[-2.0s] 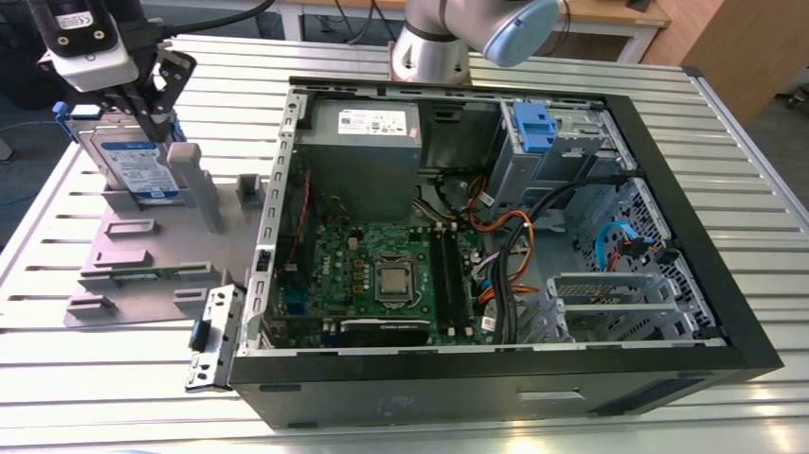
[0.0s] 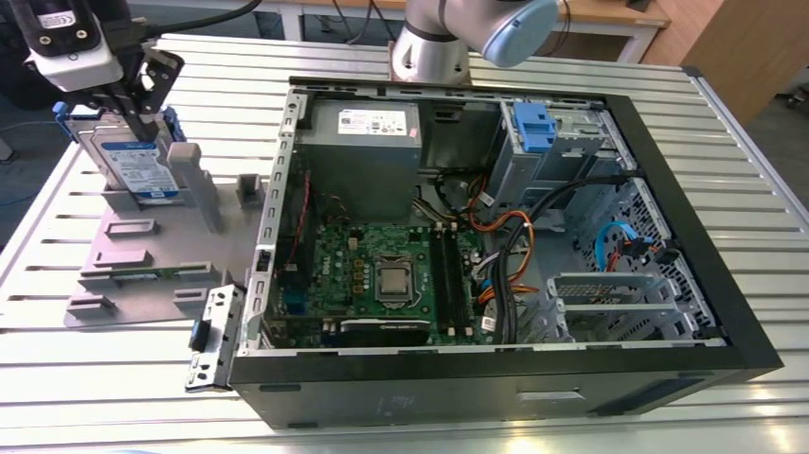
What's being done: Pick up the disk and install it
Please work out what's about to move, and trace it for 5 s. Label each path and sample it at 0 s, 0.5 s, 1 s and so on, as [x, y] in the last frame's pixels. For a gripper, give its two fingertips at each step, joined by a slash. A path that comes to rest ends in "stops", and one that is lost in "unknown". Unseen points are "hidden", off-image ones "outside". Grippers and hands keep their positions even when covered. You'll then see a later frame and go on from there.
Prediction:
gripper: [156, 141]/[155, 141] [153, 141]/[152, 141] [150, 141]/[150, 141] [148, 141]/[147, 141] [145, 141]/[145, 141] [143, 141]/[143, 141] [141, 141]/[140, 141] [138, 141]/[137, 141] [135, 141]/[135, 141] stops

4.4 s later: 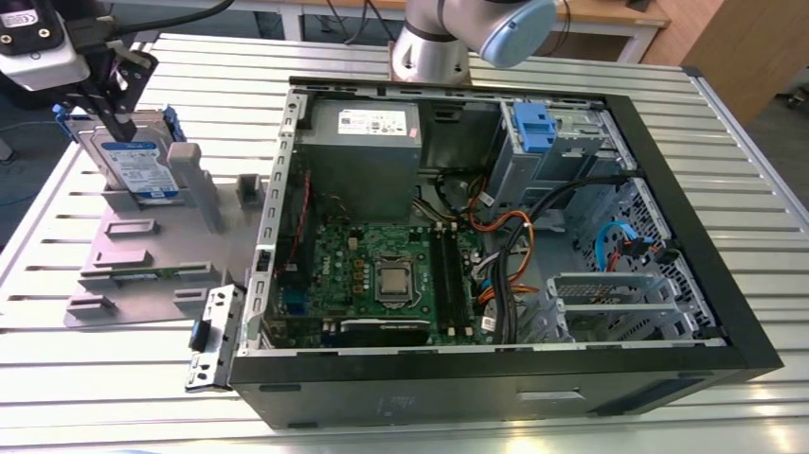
gripper: [133, 141]/[133, 141] [130, 141]/[130, 141] [128, 141]/[128, 141] [126, 141]/[125, 141] [124, 141]/[123, 141] [121, 141]/[121, 141] [119, 141]/[118, 141] [116, 141]/[116, 141] stops

